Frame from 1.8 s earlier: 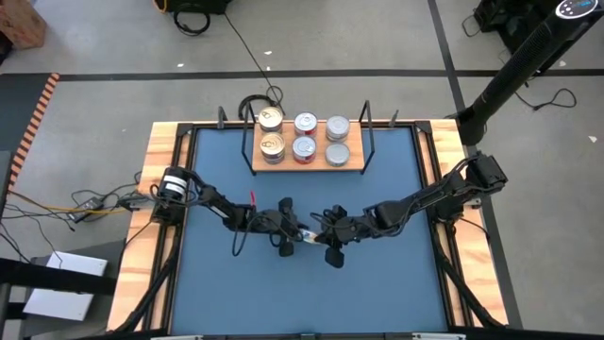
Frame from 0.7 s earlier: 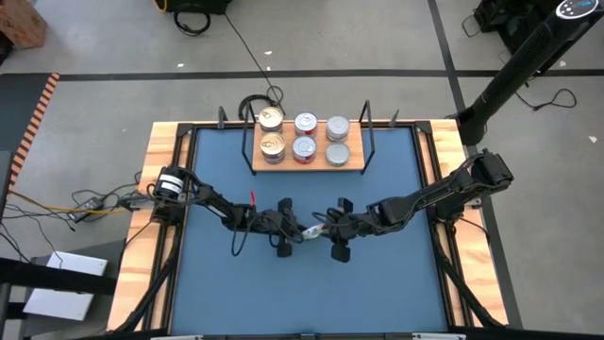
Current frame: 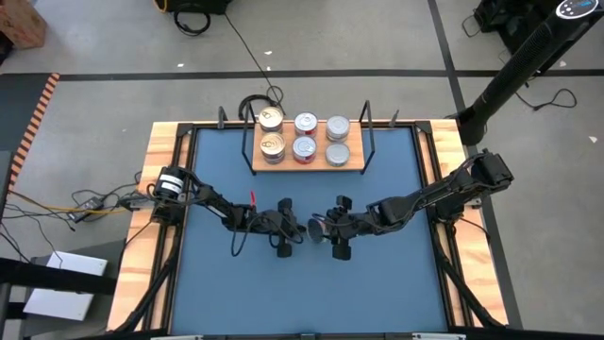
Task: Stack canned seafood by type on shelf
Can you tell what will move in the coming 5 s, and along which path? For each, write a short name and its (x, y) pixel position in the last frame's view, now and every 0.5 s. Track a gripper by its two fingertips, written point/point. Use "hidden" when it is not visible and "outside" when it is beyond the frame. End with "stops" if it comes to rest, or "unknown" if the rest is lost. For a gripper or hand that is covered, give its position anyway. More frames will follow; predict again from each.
small silver seafood can: (317, 230) (317, 232) (317, 238) (317, 238) (317, 238) (316, 238) (316, 237) (322, 200) (329, 152) (330, 149) (342, 161)
robot's right gripper: (322, 236)/(323, 223) (320, 241)/(320, 226) (322, 253)/(320, 238) (325, 246)/(327, 230) (323, 246)/(325, 230) (319, 246)/(321, 230) (319, 244)/(320, 235) (321, 216)/(323, 208) (333, 153)/(338, 149) (335, 149)/(339, 145) (350, 160)/(354, 158)

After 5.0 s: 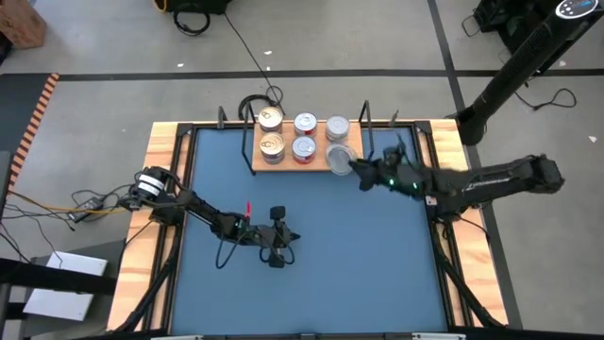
small silver seafood can: (342, 161) (341, 168) (341, 162) (342, 153) (340, 153) stops
robot's right gripper: (350, 160)/(354, 158) (354, 172)/(356, 173) (347, 167)/(348, 170) (348, 159)/(348, 162) (346, 154)/(346, 159) (346, 152)/(347, 157) (339, 155)/(341, 160) (337, 156)/(339, 160) (336, 157)/(341, 160) (333, 163)/(340, 163) (325, 181)/(327, 178)

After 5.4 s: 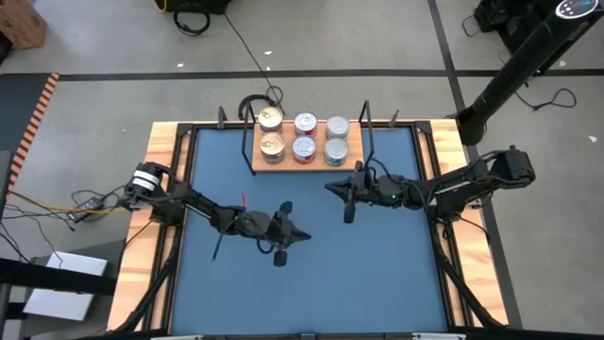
robot's left gripper: (310, 238)/(310, 238) (311, 230)/(311, 230) (309, 224)/(309, 224) (305, 224)/(305, 225) (287, 219)/(287, 219) (266, 211)/(266, 211) (260, 207)/(260, 208) (260, 210)/(260, 210) (258, 203)/(258, 203) (254, 197)/(254, 197) (249, 195)/(249, 195)
robot's right gripper: (325, 186)/(325, 185) (325, 198)/(325, 197) (328, 207)/(328, 206) (332, 210)/(332, 210) (347, 205)/(347, 205) (356, 204)/(356, 204) (359, 202)/(359, 202) (359, 202)/(359, 201) (360, 202)/(360, 201) (365, 201)/(365, 201) (370, 205)/(370, 205)

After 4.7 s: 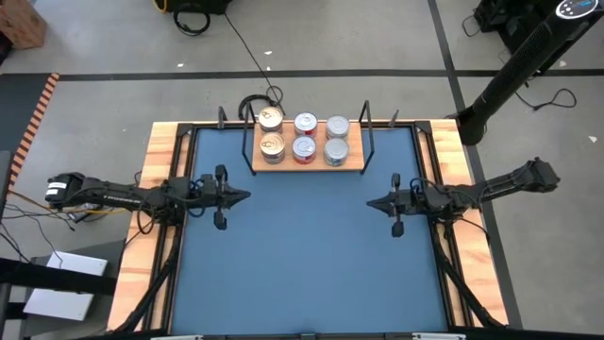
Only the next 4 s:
robot's left gripper: (250, 195)/(250, 195) (245, 192)/(245, 192) (236, 191)/(236, 191) (236, 188)/(236, 189) (236, 187)/(236, 187) stops
robot's right gripper: (366, 203)/(366, 203) (373, 204)/(373, 204) (378, 201)/(378, 201) (377, 195)/(377, 195) (379, 188)/(379, 188) (381, 178)/(381, 178) stops

